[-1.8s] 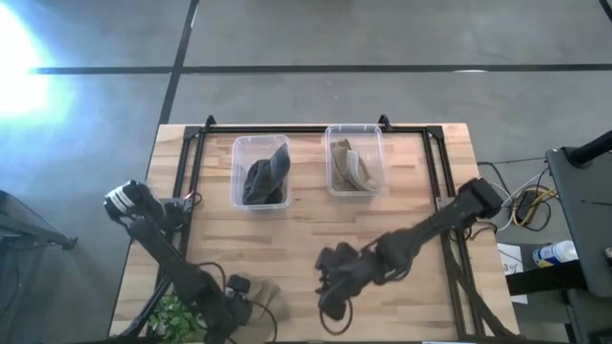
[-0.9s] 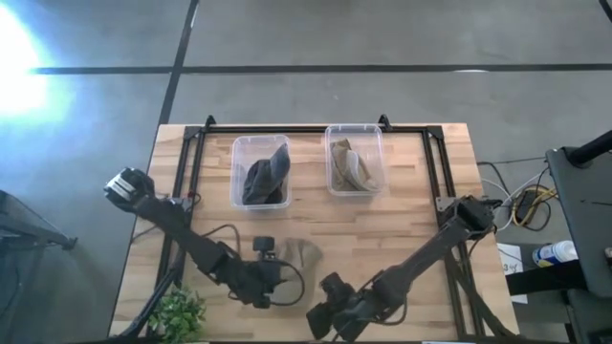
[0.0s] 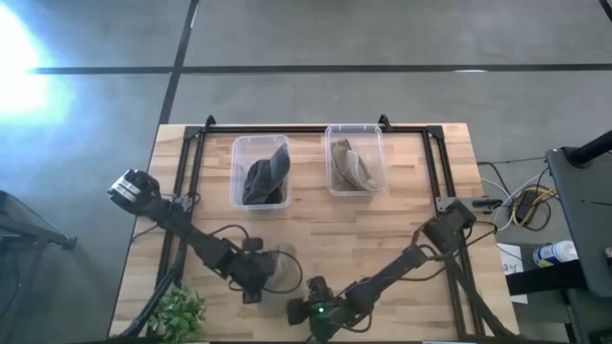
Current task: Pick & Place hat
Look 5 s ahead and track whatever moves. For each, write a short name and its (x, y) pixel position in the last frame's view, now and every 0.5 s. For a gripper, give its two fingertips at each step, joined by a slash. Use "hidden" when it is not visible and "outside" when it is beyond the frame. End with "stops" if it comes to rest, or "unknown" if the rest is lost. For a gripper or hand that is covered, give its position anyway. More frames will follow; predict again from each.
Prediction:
khaki baseball cap: (277, 278) (274, 290) (285, 285) (336, 194) (366, 137) (370, 147) (363, 166) stops
robot's left gripper: (269, 269)/(269, 280) (269, 282)/(268, 293) (281, 284)/(280, 297) (265, 247)/(266, 261) (262, 242)/(263, 255) (257, 236)/(260, 248) (257, 237)/(260, 249) (257, 237)/(260, 249) (242, 218)/(242, 230) (235, 227)/(229, 241) (257, 204)/(252, 215)
robot's right gripper: (286, 306)/(291, 305) (281, 293)/(287, 292) (295, 285)/(295, 285) (346, 221)/(346, 221) (376, 135)/(376, 135) (361, 156)/(361, 156) (358, 172)/(358, 172) (347, 177)/(353, 174) (344, 179)/(352, 174) (358, 204)/(363, 193) (362, 221)/(367, 212)

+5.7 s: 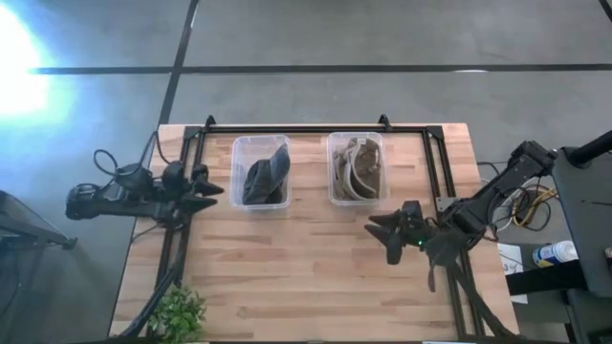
robot's left gripper: (230, 193)/(225, 203) (223, 183)/(220, 192) (225, 187)/(223, 194) (225, 186)/(223, 194) (217, 158)/(223, 163) (225, 170)/(232, 175) (226, 170)/(233, 176) (226, 170)/(233, 176) (226, 170)/(233, 176) (223, 167)/(230, 172) (233, 170)/(237, 177)
robot's right gripper: (365, 226)/(369, 219) (352, 207)/(353, 199) (381, 189)/(382, 182) (381, 205)/(380, 197) (381, 201)/(381, 192) (388, 195)/(387, 186) (402, 227)/(397, 216) (395, 221)/(391, 210) stops

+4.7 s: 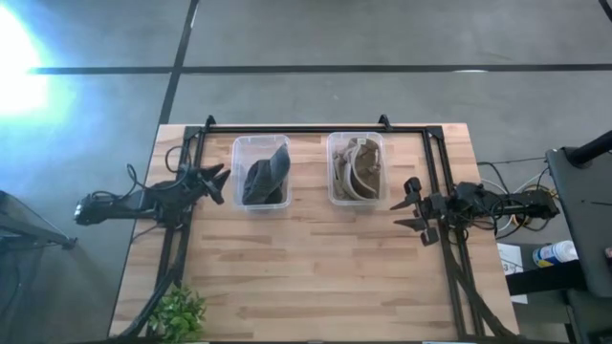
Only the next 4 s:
robot's left gripper: (223, 166)/(230, 171) (243, 197)/(242, 207) stops

